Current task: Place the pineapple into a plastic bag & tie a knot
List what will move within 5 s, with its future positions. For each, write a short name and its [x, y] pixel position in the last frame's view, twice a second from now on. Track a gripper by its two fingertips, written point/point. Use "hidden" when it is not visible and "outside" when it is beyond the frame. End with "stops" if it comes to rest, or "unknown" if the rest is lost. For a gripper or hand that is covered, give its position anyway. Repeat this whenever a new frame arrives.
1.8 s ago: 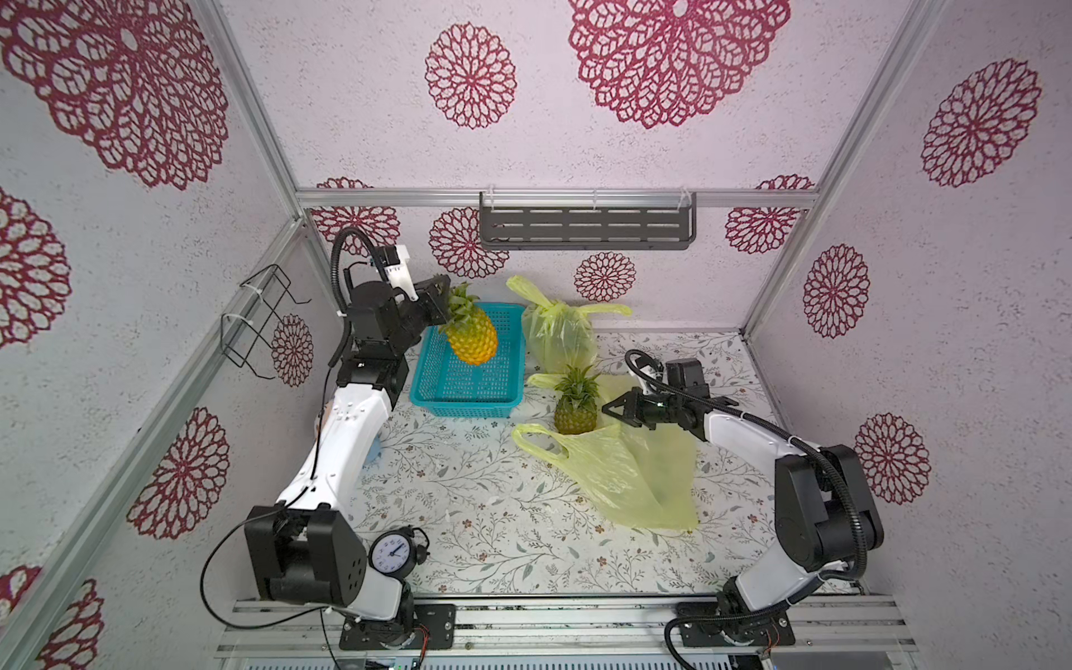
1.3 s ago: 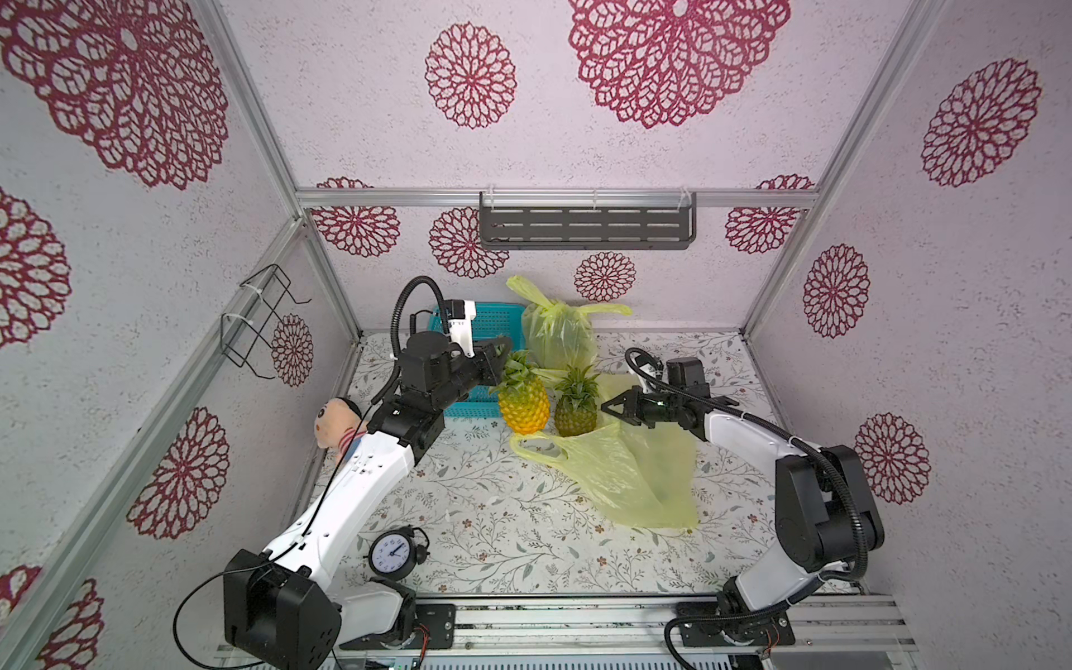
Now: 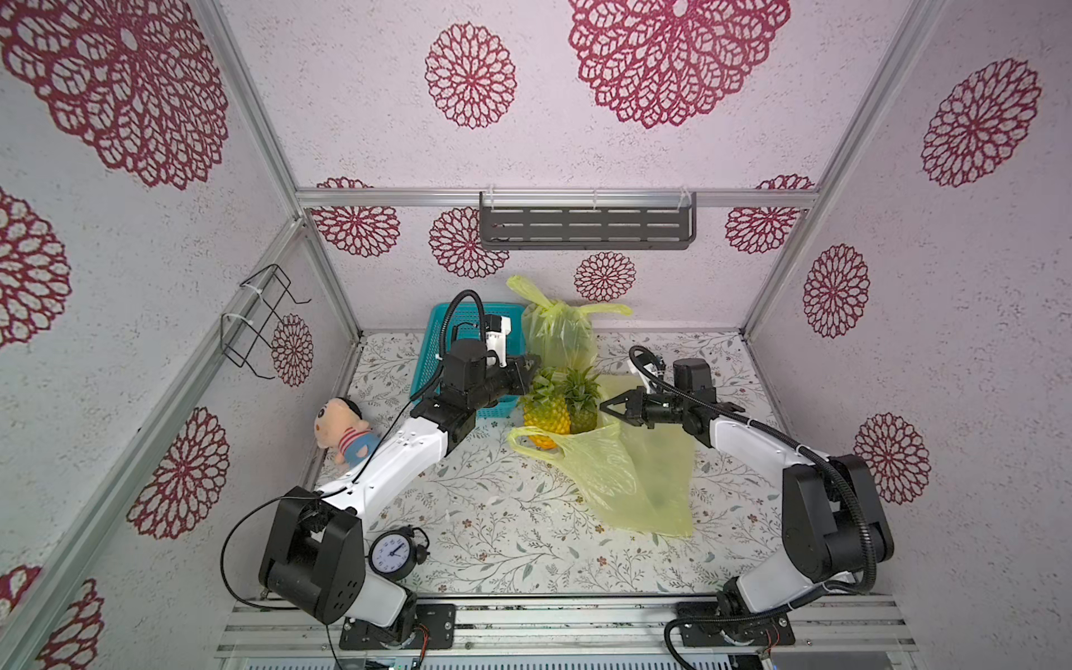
yellow pineapple: [546, 410] [570, 418] [582, 422] [581, 429] [585, 436] [587, 440] [588, 441] [590, 442] stops
yellow-green plastic bag with avocado print: [625, 464] [633, 464] [634, 464] [630, 463] [632, 459] [634, 459] [635, 459] [636, 459] [637, 461] [626, 450] [616, 439]
robot's left gripper: [537, 359]/[540, 359] [554, 369]/[557, 369] [576, 377]/[578, 378] [573, 377]/[577, 378] [584, 394]/[592, 396] [544, 369]/[576, 374] [517, 380]/[549, 387] [534, 376]/[546, 379] [542, 381]/[543, 381] [535, 399]/[537, 399] [530, 413]/[532, 413]
robot's right gripper: [601, 407]/[601, 407] [600, 406]/[601, 406] [601, 405]/[602, 406] [615, 403]/[616, 403] [613, 396]/[613, 396] [613, 397]/[613, 397] [613, 399]/[613, 399] [613, 401]/[613, 401] [617, 405]/[621, 408] [643, 436]/[657, 441] [607, 465]/[616, 469]

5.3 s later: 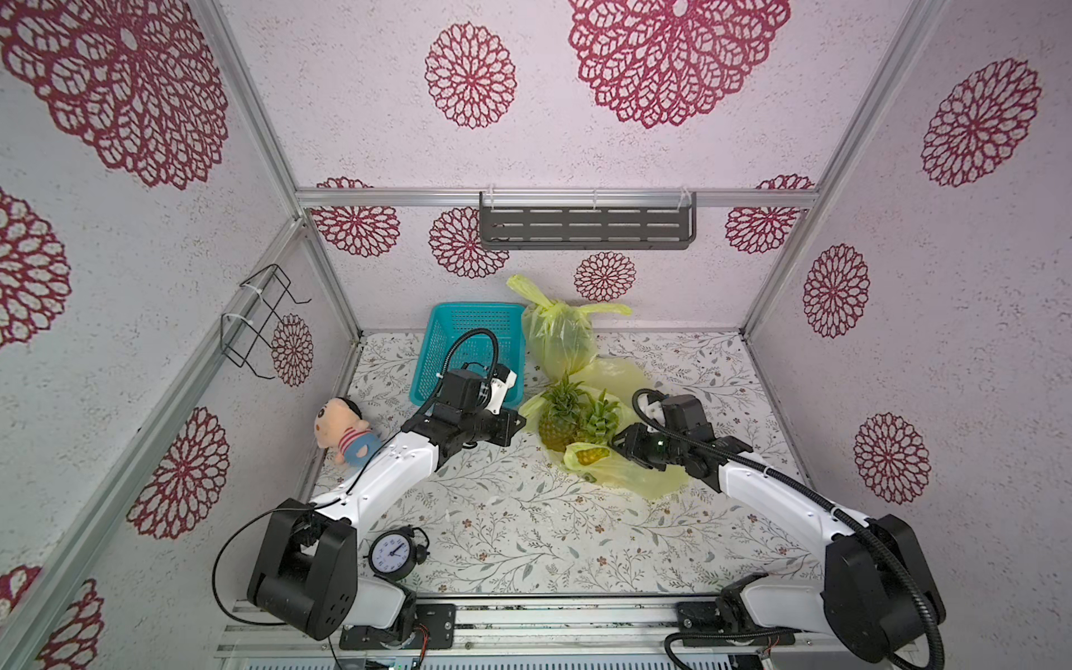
yellow pineapple: [596, 434] [602, 439] [603, 442] [600, 441] [601, 436] [599, 415] [598, 409] [588, 414] [569, 405] [567, 407] [576, 407]
greenish pineapple: [561, 417] [558, 421] [556, 424] [559, 427] [564, 432] [558, 416] [548, 414] [532, 416] [518, 407] stops
yellow-green plastic bag with avocado print: [610, 432] [607, 429] [603, 426] [599, 424] [595, 421] [581, 403] [573, 397] [557, 393] [533, 379] [536, 383] [549, 385]
robot's left gripper: [524, 423]/[526, 423] [523, 434]/[524, 434] [521, 433]/[523, 433] [521, 433]/[522, 433] [520, 412]/[521, 413] [499, 348]/[500, 348] [483, 323]/[484, 323] [459, 319]/[460, 319] [414, 292]/[415, 292] [432, 315]/[433, 314] [444, 314]/[445, 314]
robot's right gripper: [609, 443]/[618, 448] [619, 422]/[633, 427] [608, 454]/[633, 456] [584, 478]/[606, 477] [629, 429]/[630, 430] [681, 351]/[683, 351] [674, 319]/[676, 320] [660, 315]/[661, 315] [620, 297]/[621, 297] [646, 295]/[647, 295] [653, 313]/[654, 313]

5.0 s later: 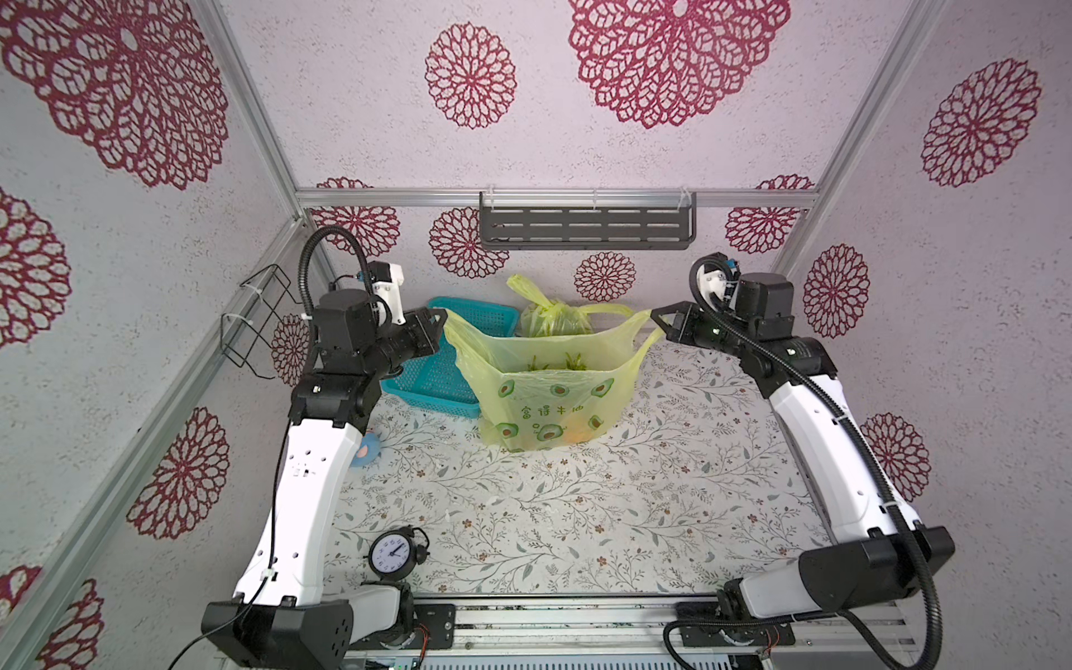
robot's left gripper: [444, 314]/[445, 314] [435, 350]/[466, 348] [446, 366]/[469, 371] [479, 350]/[480, 351] [530, 331]/[531, 331] [530, 330]/[532, 330] [534, 323]/[535, 323] [553, 339]/[554, 340] [556, 345]/[557, 346] [557, 345]/[558, 346] [539, 351]/[559, 367]
robot's right gripper: [653, 313]/[654, 313] [650, 341]/[651, 341] [649, 340]/[650, 340] [644, 342]/[645, 342] [573, 366]/[574, 366] [616, 346]/[635, 341] [603, 334]/[619, 332] [571, 330]/[585, 329] [551, 325]/[562, 325] [548, 332]/[550, 332] [560, 318]/[560, 318]

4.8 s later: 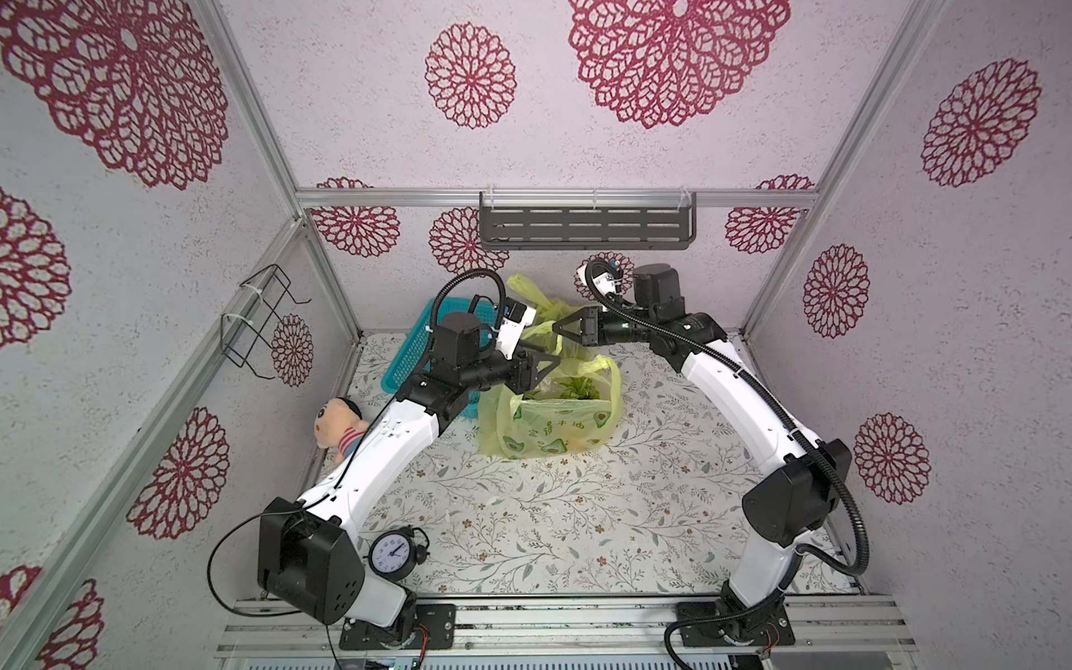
robot's left gripper: [545, 350]/[560, 361] [558, 354]/[582, 381] [586, 345]/[604, 370] [598, 361]/[598, 363] [543, 335]/[545, 335] [542, 325]/[543, 326] [542, 326]/[543, 326] [540, 327]/[541, 328] [536, 332]/[537, 333] [533, 339]/[534, 339] [529, 346]/[530, 346]
robot's right gripper: [554, 327]/[555, 327] [560, 324]/[561, 324] [563, 323]/[564, 323] [566, 322]/[567, 322] [581, 325]/[582, 325] [566, 350]/[566, 350] [543, 391]/[544, 391] [537, 381]/[538, 380] [548, 358]/[549, 358] [531, 359]/[532, 359] [547, 350]/[548, 350]

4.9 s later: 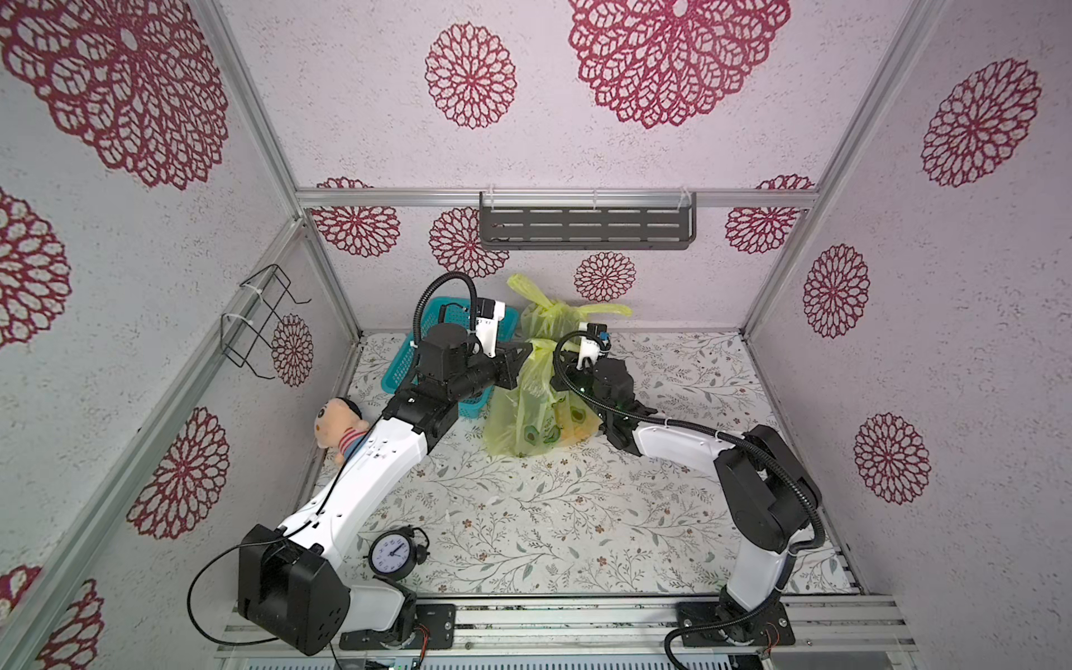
robot's left gripper: [529, 346]/[530, 346] [522, 344]/[525, 344] [474, 342]/[500, 337] [493, 358]/[514, 351] [521, 389]/[532, 386] [535, 395]/[545, 394] [509, 376]/[526, 376] [519, 378]/[530, 376] [538, 391]/[550, 390] [502, 369]/[523, 369] [507, 351]/[517, 346]
robot's right gripper: [552, 349]/[553, 349] [536, 351]/[537, 351] [536, 354]/[537, 354] [535, 354]/[536, 354] [534, 352]/[535, 352] [525, 356]/[526, 357] stops

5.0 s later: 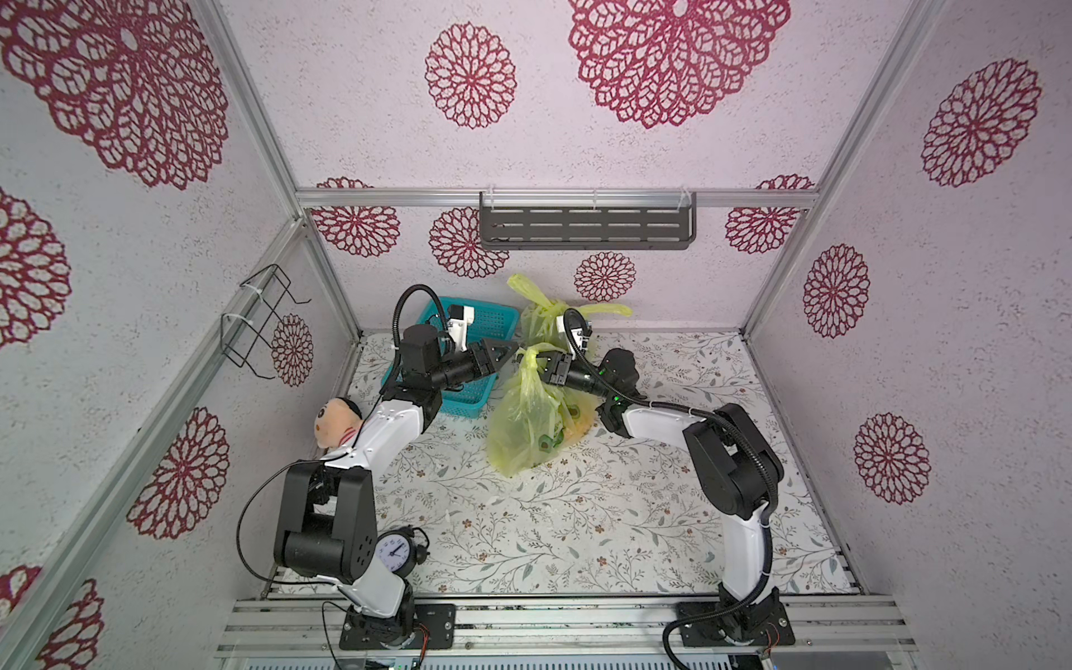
robot's left gripper: [508, 351]/[518, 346] [522, 351]/[526, 348] [522, 346]/[523, 346] [520, 349]/[524, 347] [515, 347]/[516, 347] [511, 348]/[512, 348] [518, 348]/[519, 348] [519, 348]/[520, 348] [515, 344]/[516, 344] [502, 368]/[503, 368] [473, 373]/[474, 373]
robot's right gripper: [518, 357]/[518, 357] [517, 358]/[517, 358] [520, 359]/[521, 359] [518, 355]/[518, 355] [533, 368]/[534, 369] [559, 362]/[571, 364] [527, 366]/[550, 364] [514, 363]/[538, 361] [556, 357]/[557, 357] [593, 376]/[595, 376] [607, 370]/[609, 371]

